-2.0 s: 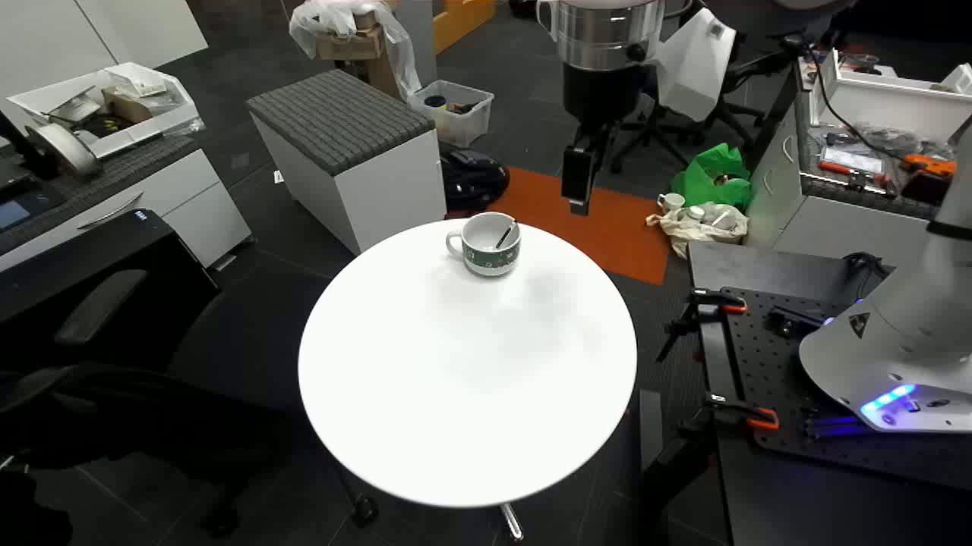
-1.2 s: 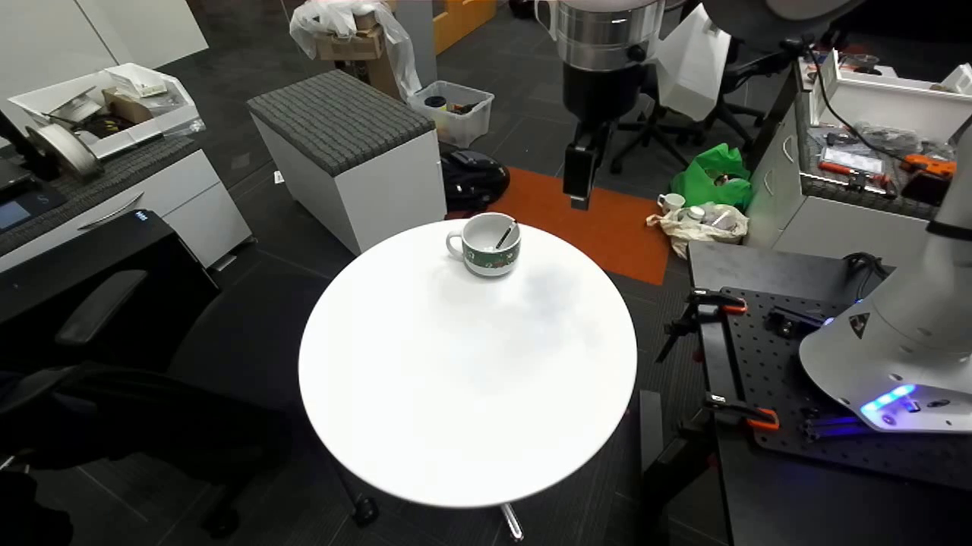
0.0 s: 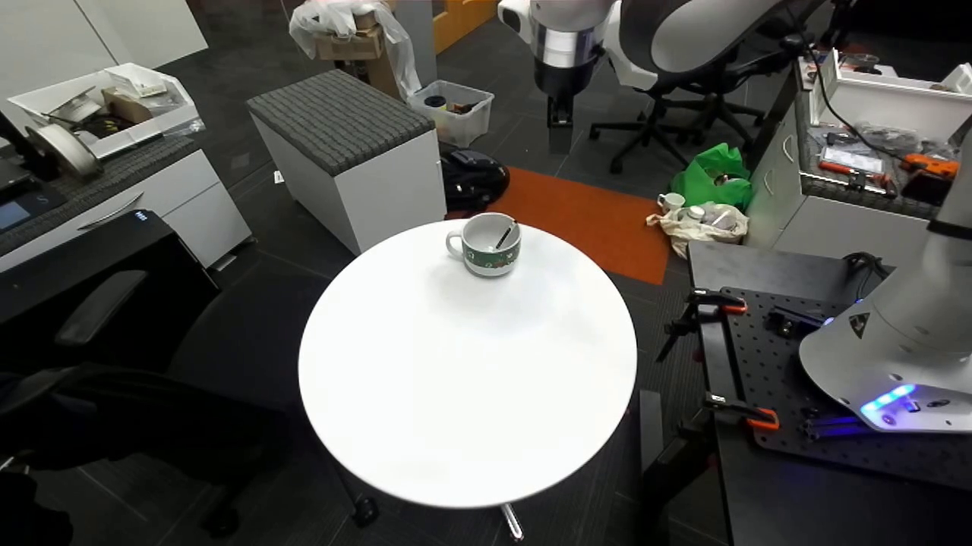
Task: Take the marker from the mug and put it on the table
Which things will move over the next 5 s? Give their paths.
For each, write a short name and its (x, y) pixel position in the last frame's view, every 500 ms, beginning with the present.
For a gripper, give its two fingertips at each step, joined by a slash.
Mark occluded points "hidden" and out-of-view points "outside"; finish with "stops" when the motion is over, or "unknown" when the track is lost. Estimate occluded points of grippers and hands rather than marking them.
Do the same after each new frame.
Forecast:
gripper: (552, 111)/(555, 156) (545, 139)/(558, 177) (536, 158)/(553, 193) (531, 163)/(548, 198) (521, 171)/(535, 206) (517, 186)/(529, 219) (503, 190)/(514, 222) (491, 206)/(499, 229) (493, 213)/(500, 233) (499, 218)/(506, 236) (498, 221)/(505, 238)

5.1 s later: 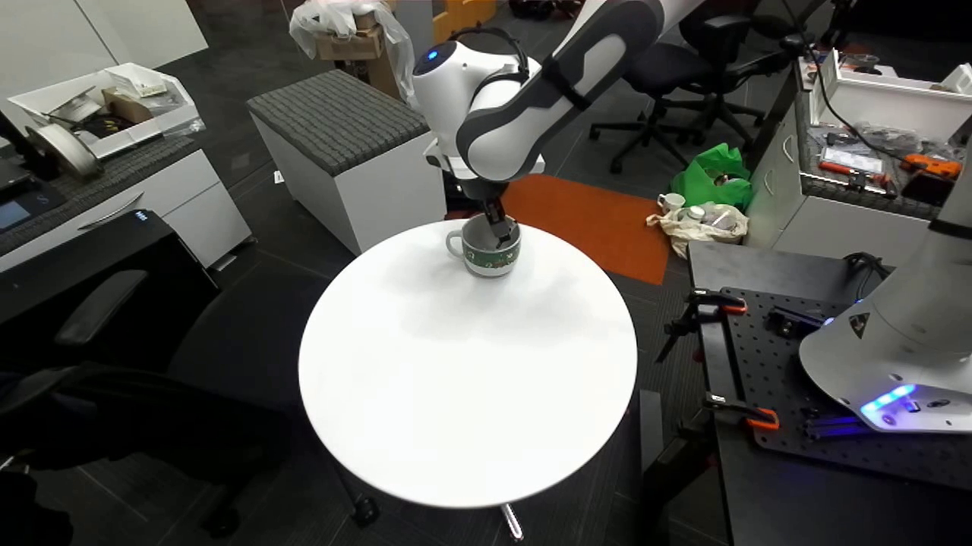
black marker: (500, 243) (498, 242) (492, 240) (487, 237) (478, 232) (469, 227) (457, 240) (439, 301) (422, 363) (419, 372) (419, 372)
gripper: (499, 221)/(504, 239) (501, 225)/(506, 240) (502, 230)/(503, 234) (499, 227)/(500, 230) (496, 206)/(498, 210) (494, 179)/(496, 184) (462, 242)/(464, 247) (429, 343)/(430, 349) (419, 355)/(423, 384) (415, 345)/(421, 399) (415, 320)/(413, 376)

